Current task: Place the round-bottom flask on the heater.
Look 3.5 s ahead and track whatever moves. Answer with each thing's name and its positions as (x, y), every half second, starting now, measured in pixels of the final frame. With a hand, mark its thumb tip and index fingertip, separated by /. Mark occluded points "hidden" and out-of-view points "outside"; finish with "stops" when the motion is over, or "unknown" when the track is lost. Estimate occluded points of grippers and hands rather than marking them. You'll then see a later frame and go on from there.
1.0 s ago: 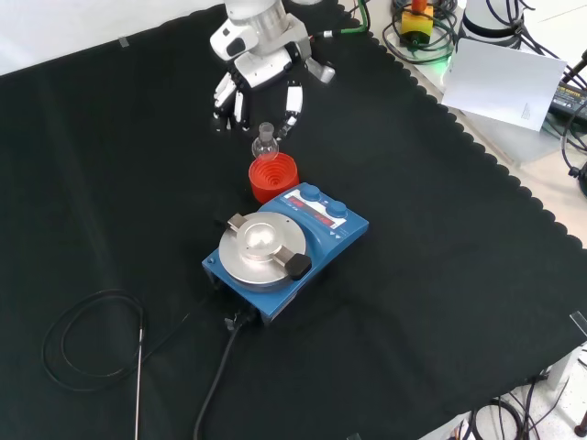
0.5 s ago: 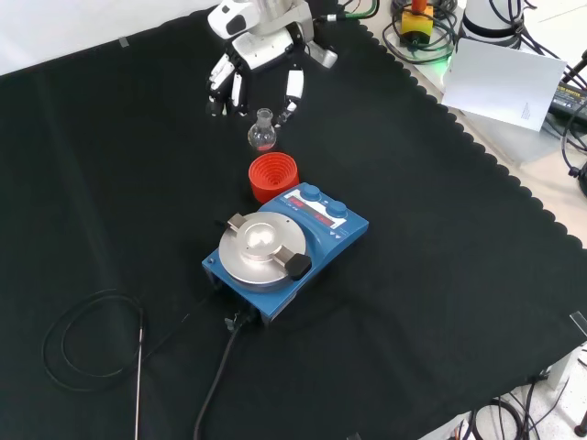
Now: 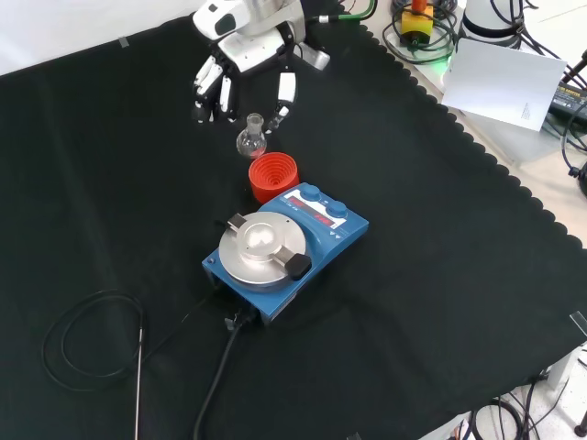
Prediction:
glass round-bottom flask: (251, 138) (251, 171) (259, 204) (268, 219) (266, 225) (263, 228) stops
robot hand: (268, 131)/(232, 120) (268, 163)/(231, 155) (276, 196)/(240, 193) (284, 206)/(252, 211) (283, 212)/(253, 218) (280, 213)/(248, 221) (277, 208)/(230, 216) (274, 203)/(216, 212)

